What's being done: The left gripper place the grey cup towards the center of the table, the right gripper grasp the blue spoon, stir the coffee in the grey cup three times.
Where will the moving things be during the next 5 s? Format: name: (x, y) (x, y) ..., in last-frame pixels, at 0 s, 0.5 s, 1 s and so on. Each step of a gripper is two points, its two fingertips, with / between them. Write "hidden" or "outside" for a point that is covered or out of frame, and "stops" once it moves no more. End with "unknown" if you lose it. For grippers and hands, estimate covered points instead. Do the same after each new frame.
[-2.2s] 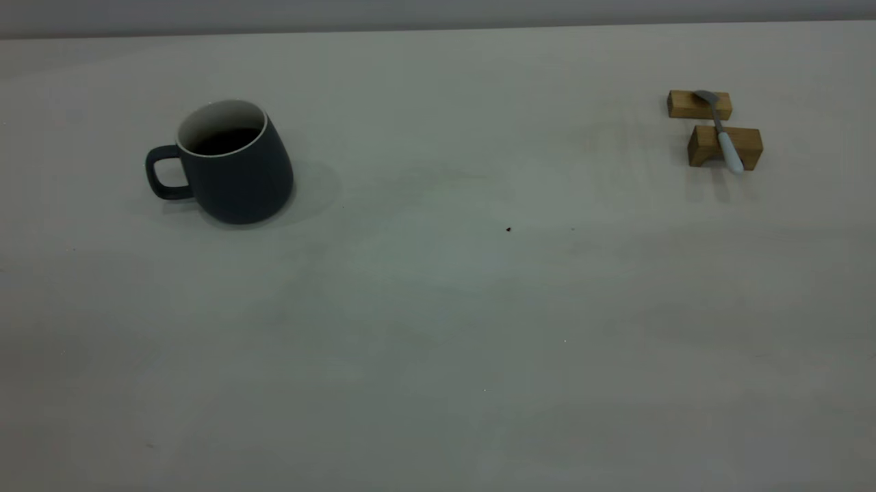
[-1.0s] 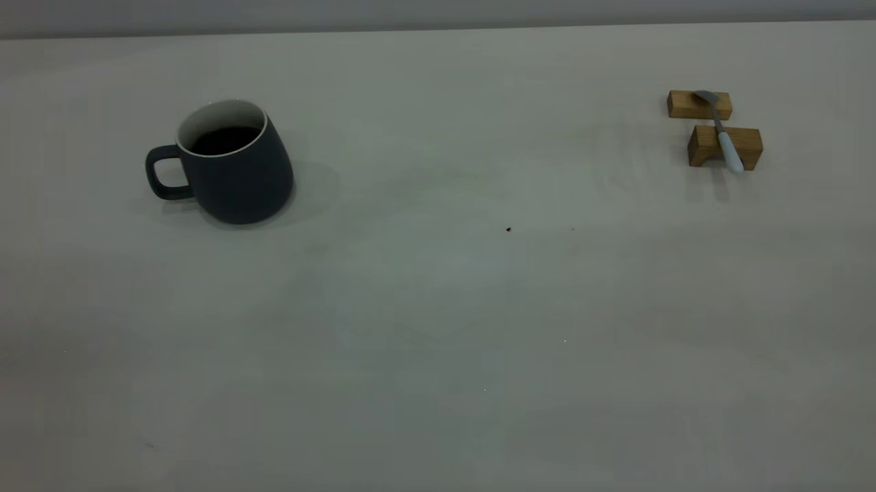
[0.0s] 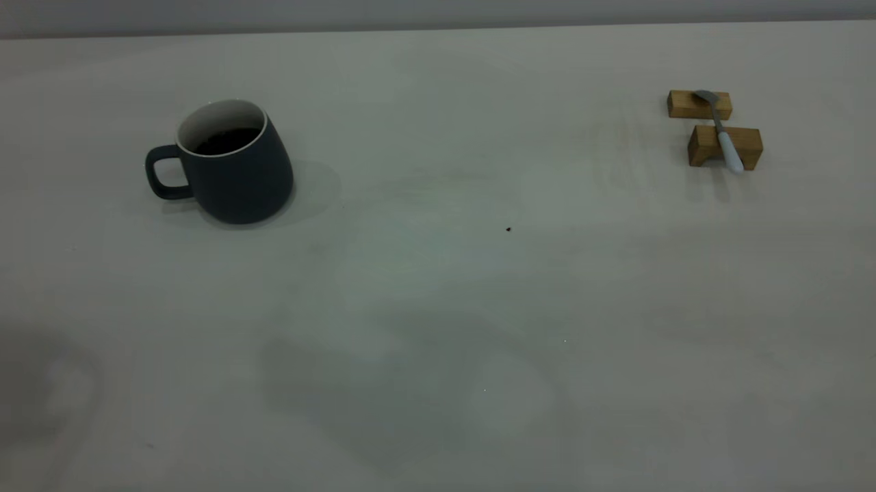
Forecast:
dark grey cup of coffee: (230, 161) (230, 161) (230, 161) (235, 159) (315, 160) (398, 161) (430, 155) (461, 149) (469, 148) stops
robot's left gripper: outside outside/(0, 54) (123, 89)/(141, 134) (169, 137)/(177, 177) (220, 141)/(222, 156) (342, 141)/(342, 157) (403, 127)/(403, 144) (422, 113)/(424, 153) outside/(398, 49) outside outside

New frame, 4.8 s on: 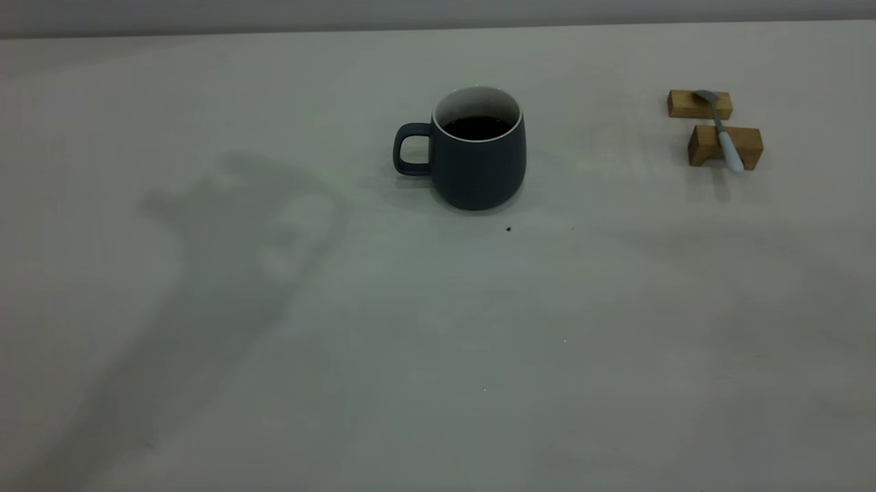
robot's right gripper: outside outside outside outside outside outside outside outside outside (786, 122)/(857, 116) (715, 159)/(774, 152)

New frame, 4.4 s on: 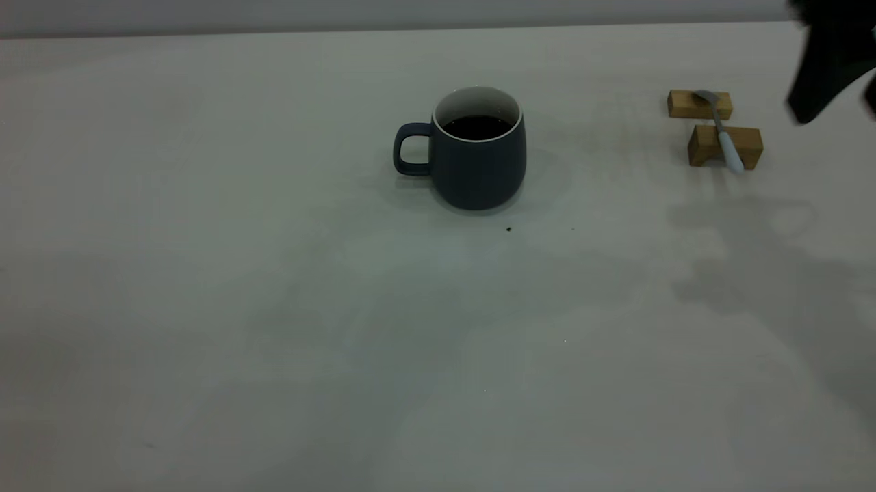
blue-handled spoon: (721, 133) (721, 133) (721, 133) (711, 107) (693, 64) (682, 37) hidden (461, 7) (437, 31) (447, 60) (455, 82)
robot's right gripper: (802, 110)/outside (720, 160)/(780, 153) (703, 159)/(757, 147) (721, 176)/(774, 165) (734, 158)/(746, 156) (647, 34)/(661, 38) outside outside outside (423, 6)/(427, 18) (423, 41)/(426, 52)

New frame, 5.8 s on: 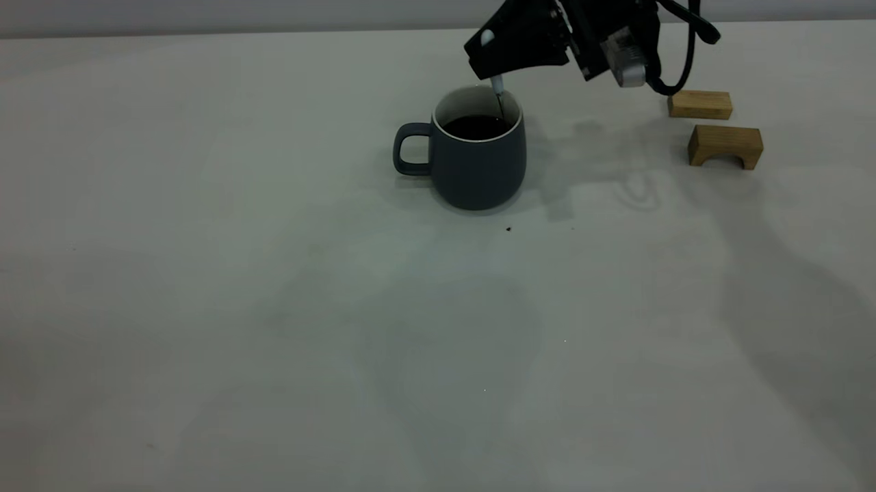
blue-handled spoon: (498, 96) (466, 88) (471, 98) (459, 99) (468, 104) (449, 103) (474, 121) (457, 134) stops
robot's right gripper: (474, 53)/(477, 62) (423, 38)/(426, 50) (468, 60)/(470, 68) (422, 47)/(424, 57) (457, 66)/(460, 74) (420, 55)/(422, 64) (451, 83)/(455, 92) (456, 91)/(474, 122) outside/(557, 33) outside outside

